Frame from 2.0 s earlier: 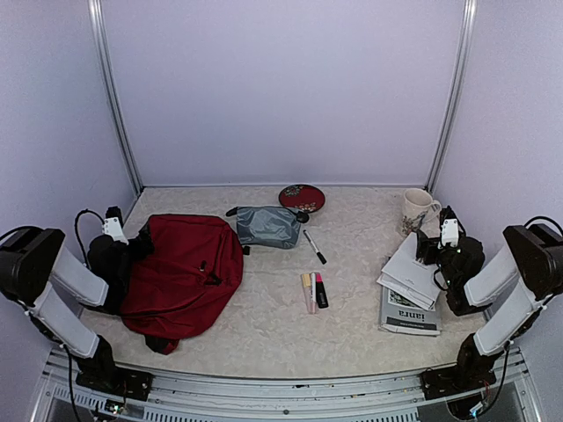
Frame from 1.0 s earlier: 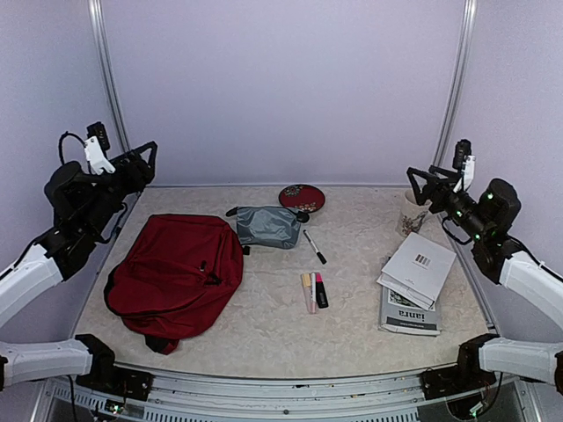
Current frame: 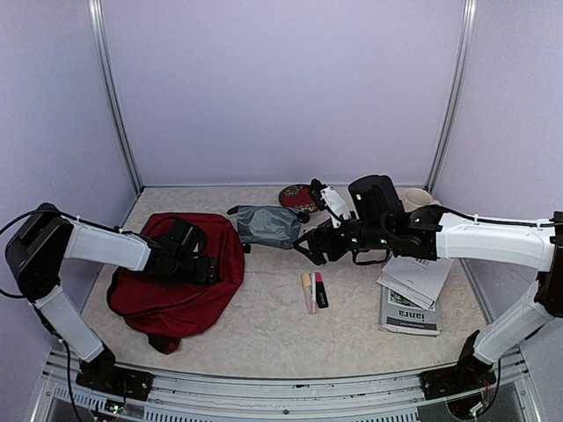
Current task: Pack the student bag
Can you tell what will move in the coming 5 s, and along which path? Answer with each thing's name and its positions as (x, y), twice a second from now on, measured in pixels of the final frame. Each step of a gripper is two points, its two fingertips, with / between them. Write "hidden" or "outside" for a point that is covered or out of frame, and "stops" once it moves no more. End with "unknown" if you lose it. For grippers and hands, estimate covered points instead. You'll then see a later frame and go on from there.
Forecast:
red backpack: (179, 275) (189, 285) (198, 275) (207, 266) (211, 263) (211, 260) (228, 251) (258, 249) (268, 265) (253, 274) (220, 259)
grey pencil pouch: (268, 226) (272, 223) (274, 223) (275, 223) (276, 222) stops
robot's left gripper: (189, 272)/(215, 274) (206, 258)/(208, 258) (199, 235)/(201, 234) (188, 225)/(190, 224) (183, 236)/(185, 235) (182, 232)/(184, 232) (181, 241)/(185, 241) (178, 229)/(217, 251) (191, 183)/(228, 197) (233, 230)/(234, 232) (170, 205)/(171, 205)
robot's right gripper: (292, 246)/(319, 230) (238, 270)/(265, 254) (209, 266)/(234, 257) (220, 265)/(220, 265) (242, 248)/(251, 243) (240, 262)/(262, 248) (248, 251)/(248, 251) (282, 231)/(282, 231) (288, 265)/(288, 265) (288, 268)/(288, 268) (295, 206)/(305, 196)

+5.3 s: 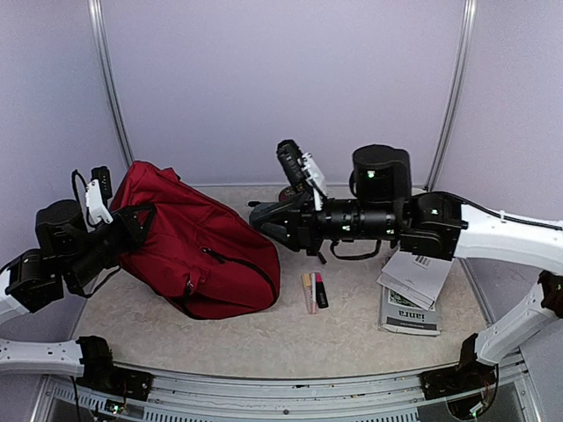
red backpack: (199, 249) (205, 251) (212, 252) (212, 252) (213, 253) (214, 253) (218, 257) (223, 260) stops
robot's left gripper: (152, 207)/(153, 207) (161, 209)/(162, 209) (167, 210)/(167, 210) (167, 210)/(168, 210) (169, 210)/(170, 210) (169, 211)/(170, 210) (177, 216)/(177, 216) stops
robot's right gripper: (254, 223)/(262, 215) (232, 266)/(241, 257) (230, 252)/(233, 249) (236, 246)/(242, 240) (226, 271)/(233, 264) (228, 270)/(228, 270) (232, 244)/(232, 244) (231, 250)/(240, 243) (240, 273)/(255, 262) (234, 286)/(240, 281) (239, 293)/(244, 289)

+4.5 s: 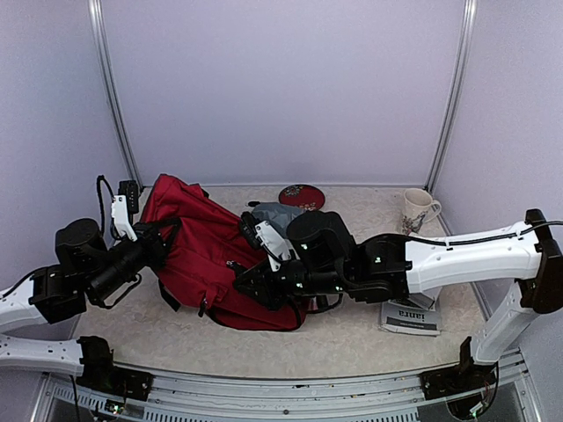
red backpack: (223, 260) (223, 260) (223, 261) (223, 261) (223, 261) (217, 259) (212, 255) (213, 250) (216, 251) (225, 257) (229, 270)
robot's left gripper: (177, 220)/(178, 220) (177, 220)/(178, 220) (177, 221)/(178, 221) (177, 221)/(178, 221) (177, 221)/(178, 221) (171, 221)/(172, 221) (157, 214)/(157, 214) (144, 215)/(162, 212) (108, 183)/(131, 182) (236, 223)/(254, 248) (266, 223)/(281, 251)
robot's right gripper: (234, 286)/(240, 281) (239, 293)/(244, 289) (233, 279)/(239, 276) (231, 272)/(238, 270) (236, 280)/(241, 277) (259, 276)/(259, 276) (304, 275)/(304, 275) (306, 240)/(306, 240) (297, 240)/(297, 240) (296, 239)/(296, 239) (297, 257)/(297, 257)

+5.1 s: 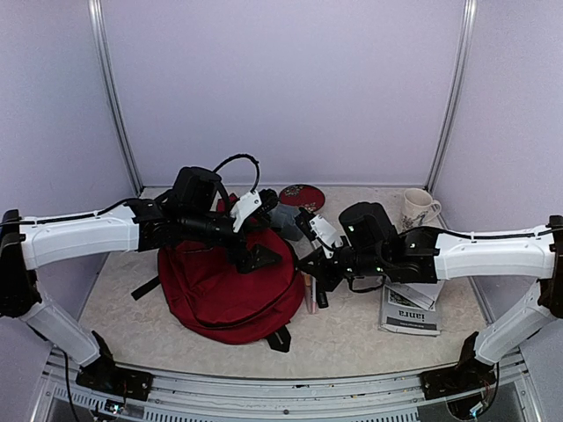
red backpack: (230, 273) (230, 280) (232, 285) (239, 275) (246, 293) (243, 297) (248, 300) (248, 300) (247, 295) (239, 274) (229, 260)
robot's left gripper: (268, 227)/(280, 260) (284, 252)/(285, 279) (276, 271)/(275, 284) (264, 241)/(264, 242) (253, 232)/(254, 235) (243, 238)/(251, 293) (228, 200)/(245, 218) (238, 212)/(250, 224) (245, 212)/(246, 212) (218, 191)/(219, 191) (200, 176)/(201, 176)
robot's right gripper: (300, 265)/(300, 265) (300, 275)/(300, 275) (302, 274)/(302, 274) (309, 223)/(309, 223) (271, 176)/(271, 176) (270, 196)/(270, 196) (268, 199)/(268, 199) (268, 200)/(268, 200) (280, 212)/(280, 212) (320, 231)/(320, 231) (319, 262)/(319, 262)

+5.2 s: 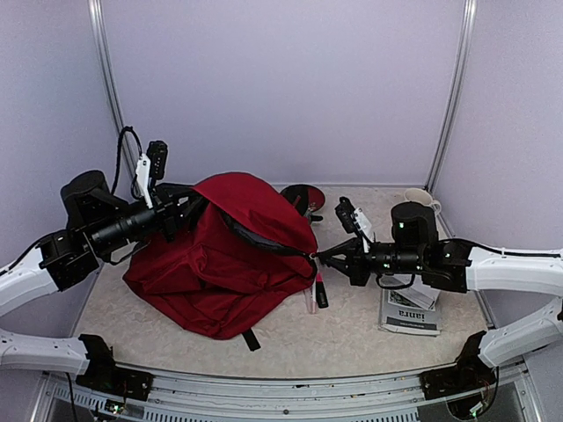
red backpack: (225, 256) (271, 268) (278, 277) (281, 286) (280, 299) (280, 299) (280, 298) (279, 298) (278, 295) (265, 269) (261, 254)
robot's left gripper: (207, 190)/(207, 191) (217, 263)/(218, 271) (209, 231)/(225, 261) (193, 180)/(227, 214) (239, 184)/(257, 213) (258, 191)/(265, 216) (267, 198)/(273, 220) (270, 209)/(272, 219) (269, 191)/(270, 192) (228, 150)/(229, 150) (213, 159)/(214, 159)
robot's right gripper: (322, 256)/(322, 256) (331, 167)/(331, 167) (316, 194)/(316, 194) (320, 206)/(320, 206) (317, 212)/(317, 212) (316, 214)/(316, 214) (315, 215)/(315, 215) (315, 213)/(315, 213) (315, 213)/(315, 213) (345, 221)/(345, 221) (336, 243)/(336, 243)

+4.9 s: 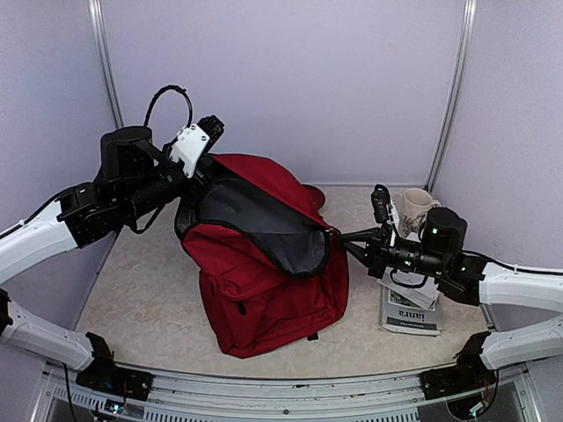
red backpack: (263, 255) (253, 252) (236, 197) (196, 228) (154, 193) (180, 208) (204, 223) (207, 226) stops
white book: (417, 270) (417, 270) (417, 270) (417, 270) (417, 270) (415, 267) (413, 264) (409, 261) (413, 250) (408, 239) (359, 230)
robot's left gripper: (215, 157)/(216, 157) (201, 147)/(201, 147) (190, 110)/(190, 111) (162, 115)/(163, 115) (132, 77)/(132, 77) (180, 147)/(181, 147) (202, 172)/(202, 172) (213, 179)/(213, 180) stops
robot's right gripper: (341, 241)/(341, 241) (327, 223)/(327, 223) (319, 188)/(319, 188) (329, 216)/(351, 215) (420, 240)/(444, 256) (427, 254)/(444, 275) (426, 253)/(440, 274) (423, 252)/(428, 263) (431, 234)/(435, 241) (424, 232)/(429, 238) (347, 215)/(349, 214)

